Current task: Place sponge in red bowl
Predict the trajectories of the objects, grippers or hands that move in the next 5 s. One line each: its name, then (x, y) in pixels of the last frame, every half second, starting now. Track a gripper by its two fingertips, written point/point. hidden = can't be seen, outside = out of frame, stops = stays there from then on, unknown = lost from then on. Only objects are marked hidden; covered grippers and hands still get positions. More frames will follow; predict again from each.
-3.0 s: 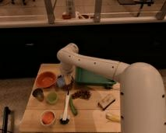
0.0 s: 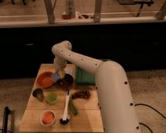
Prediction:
blue sponge: (56, 77) (55, 78) (53, 77) (50, 77) (48, 77) (47, 77) (46, 77) (45, 77) (45, 77) (45, 77) (46, 79)
robot's right gripper: (58, 75)/(58, 74) (58, 75)/(57, 75) (55, 75)/(55, 75) (52, 75)/(51, 75) (50, 75)/(49, 74) (48, 75)/(48, 75) (48, 75)/(47, 75) (48, 77)/(46, 75) (51, 79)/(42, 72) (53, 81)/(41, 71) (53, 81)/(41, 71)

